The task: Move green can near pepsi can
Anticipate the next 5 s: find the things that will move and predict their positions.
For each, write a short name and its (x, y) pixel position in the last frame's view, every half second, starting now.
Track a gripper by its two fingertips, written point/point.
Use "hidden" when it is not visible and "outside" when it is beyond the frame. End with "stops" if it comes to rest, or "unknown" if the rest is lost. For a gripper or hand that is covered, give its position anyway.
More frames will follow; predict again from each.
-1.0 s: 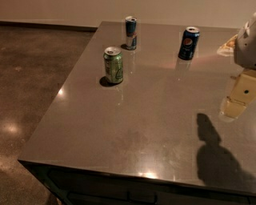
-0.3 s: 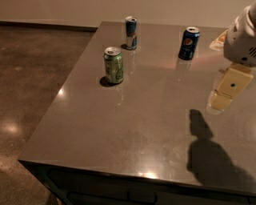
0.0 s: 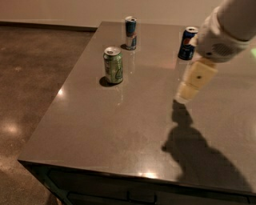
green soda can: (114, 66) (114, 66) (114, 66) (114, 66) (114, 66) (114, 66) (119, 63) (133, 59) (160, 54) (174, 53) (183, 53)
robot gripper: (180, 100)/(190, 43) (154, 91)/(170, 44) (130, 79)/(149, 45) (115, 77)/(134, 47) (103, 76)/(122, 50) (102, 72)/(116, 53) (109, 66)/(118, 54) (124, 61)/(131, 50) (150, 55)/(155, 45) (165, 53)/(169, 43) (174, 53)/(178, 44)

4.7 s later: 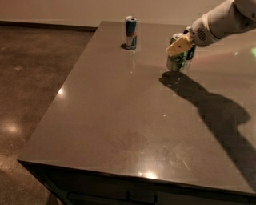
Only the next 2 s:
green soda can: (178, 52) (185, 53) (190, 54) (192, 56) (193, 57)
robot gripper: (168, 53)/(173, 43) (176, 53)/(180, 44) (181, 54)/(185, 45) (182, 56)/(187, 45) (178, 58)/(187, 44)

